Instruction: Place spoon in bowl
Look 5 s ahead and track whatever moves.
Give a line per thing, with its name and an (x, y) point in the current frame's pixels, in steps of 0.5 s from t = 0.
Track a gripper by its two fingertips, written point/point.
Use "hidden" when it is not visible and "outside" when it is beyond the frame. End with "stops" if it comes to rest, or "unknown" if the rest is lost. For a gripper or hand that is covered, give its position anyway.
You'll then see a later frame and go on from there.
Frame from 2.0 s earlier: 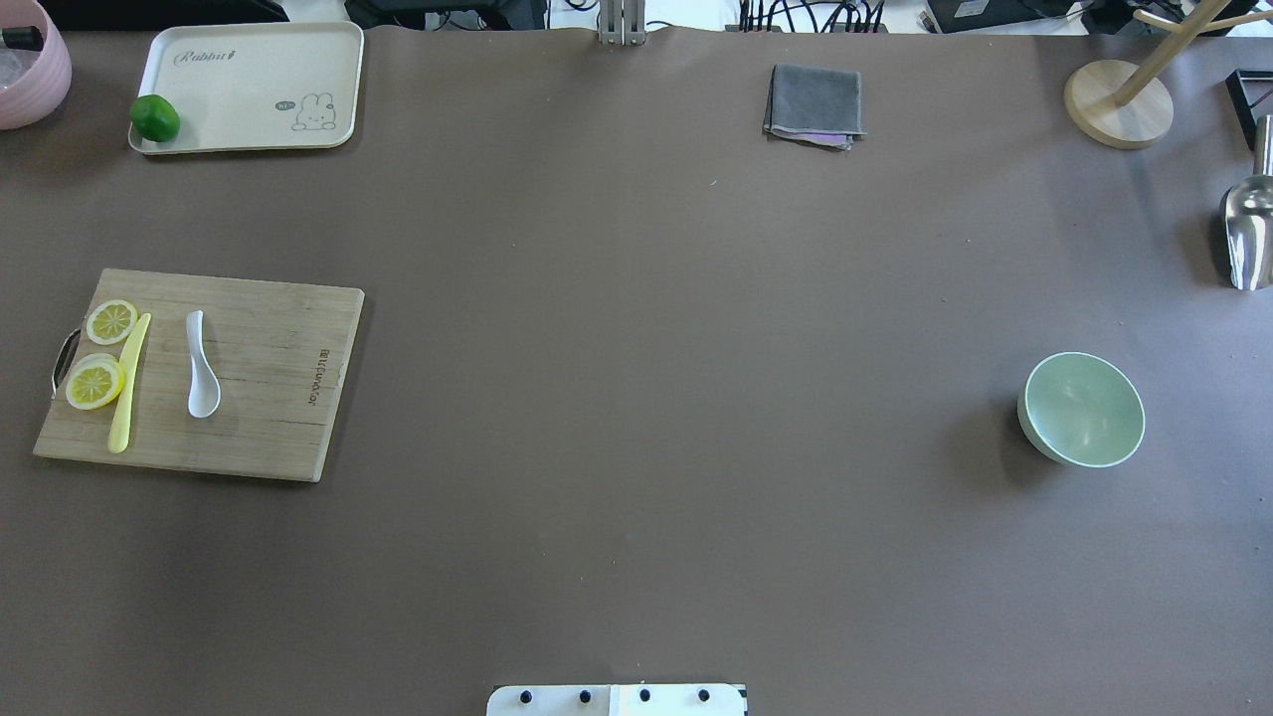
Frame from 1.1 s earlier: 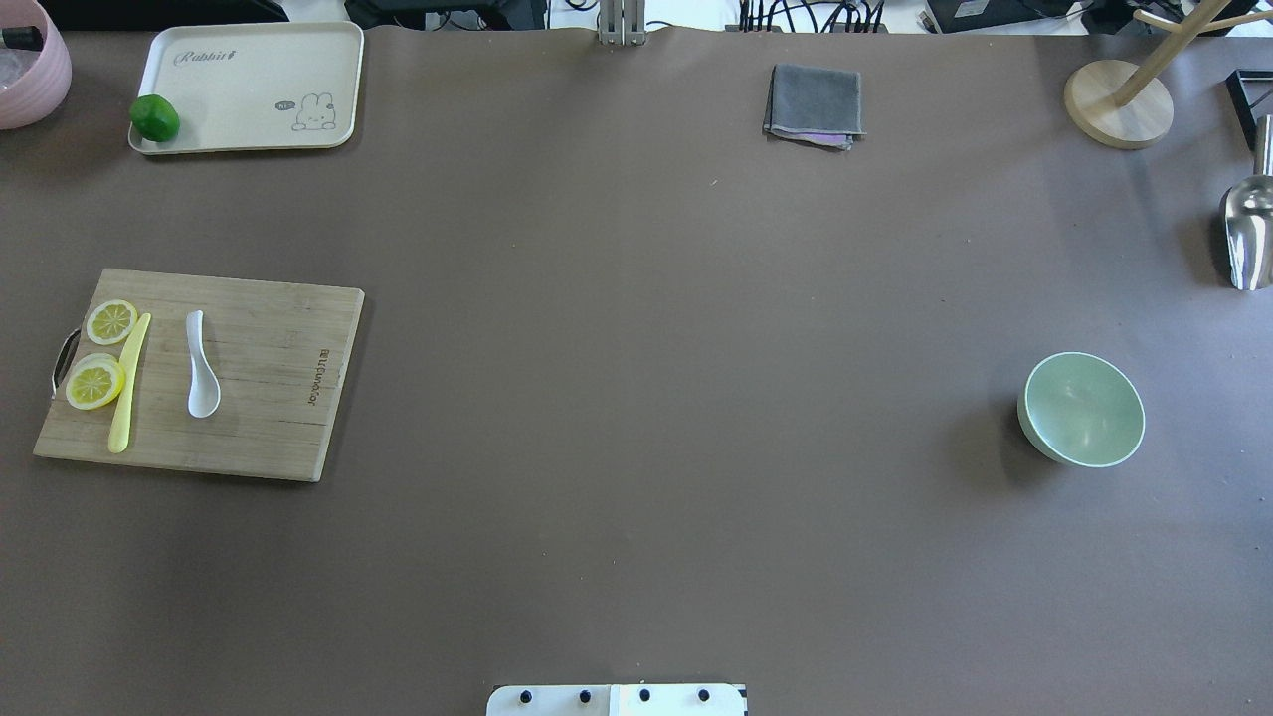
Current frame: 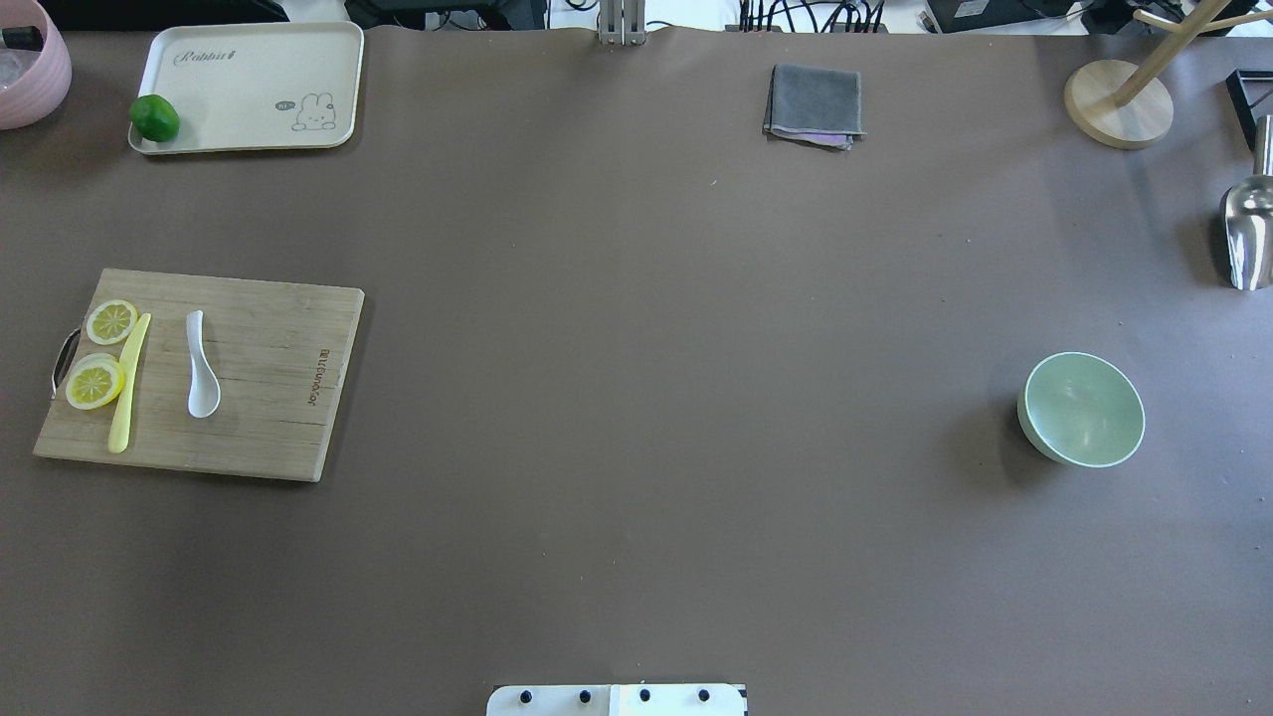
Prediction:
light green bowl: (1082, 410) (1082, 410) (1082, 410) (1082, 410) (1082, 410) (1082, 410) (1080, 410) (1076, 412) (1047, 394) (906, 335) (809, 335)
robot's left gripper: outside outside outside (5, 273)/(77, 279) (48, 274)/(120, 279) (52, 274)/(124, 279) (53, 273)/(125, 278) (57, 268)/(130, 273) (60, 268)/(132, 272) (114, 291)/(185, 285) (149, 323)/(210, 318)
robot's right gripper: outside outside (1221, 280)/outside (1132, 339)/(1194, 328) (1104, 373)/(1162, 359) (1098, 382)/(1153, 369) (1093, 390)/(1144, 378) (1109, 392)/(1125, 388) (1107, 385)/(1110, 384) (970, 327)/(973, 326) (825, 345)/(828, 345)

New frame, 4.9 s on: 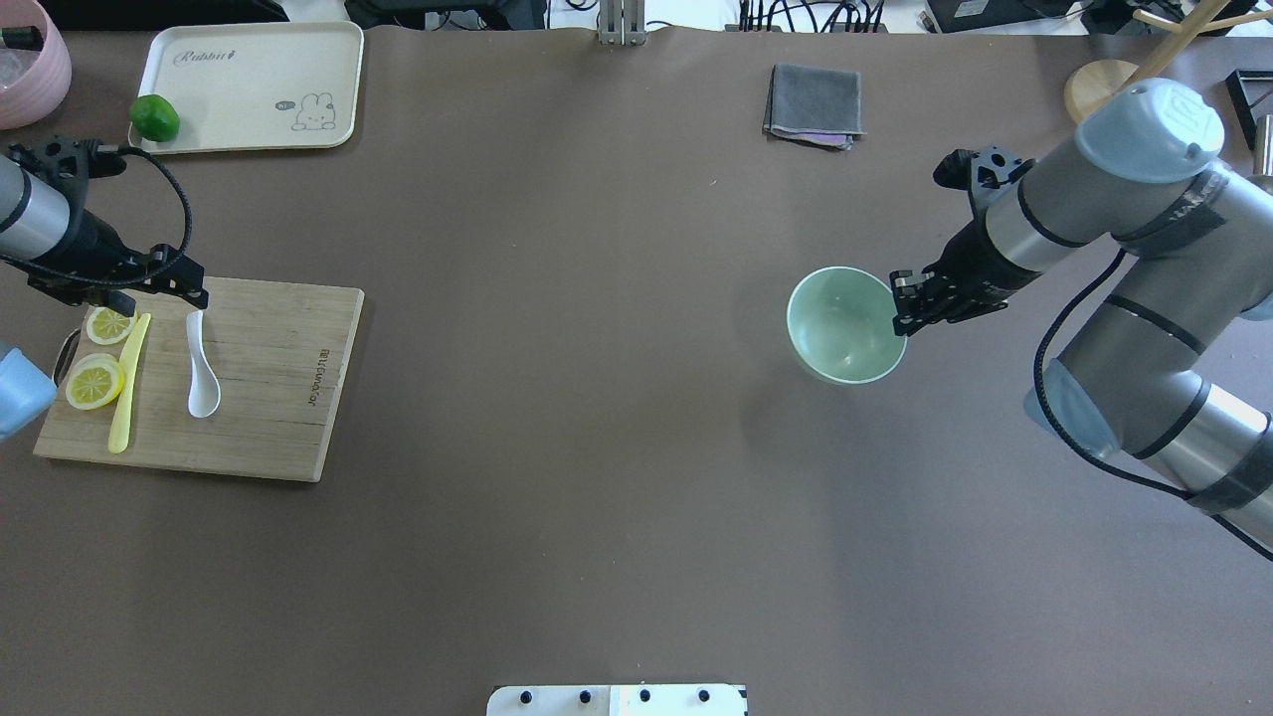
light green bowl: (847, 326) (725, 355) (691, 372) (661, 384) (644, 386) stops
white ceramic spoon: (201, 370) (200, 371) (196, 374) (203, 368) (302, 347) (460, 332) (569, 344) (628, 373) stops
robot's left gripper: (141, 316)/(206, 311) (164, 337)/(218, 334) (169, 344)/(210, 342) (193, 342)/(198, 342) (297, 308)/(301, 307) (455, 294)/(460, 293) (571, 295)/(575, 294) (583, 320)/(621, 316) (366, 226)/(437, 224) (27, 158)/(96, 189) outside
robot's right gripper: (857, 336)/(860, 336) (766, 368)/(769, 368) (730, 390)/(733, 391) (715, 392)/(719, 393) (698, 394)/(701, 395) (682, 393)/(705, 398) (759, 363)/(832, 380) (861, 356)/(934, 368) (939, 318)/(1012, 327) (1140, 262)/(1209, 254) (1271, 260)/outside

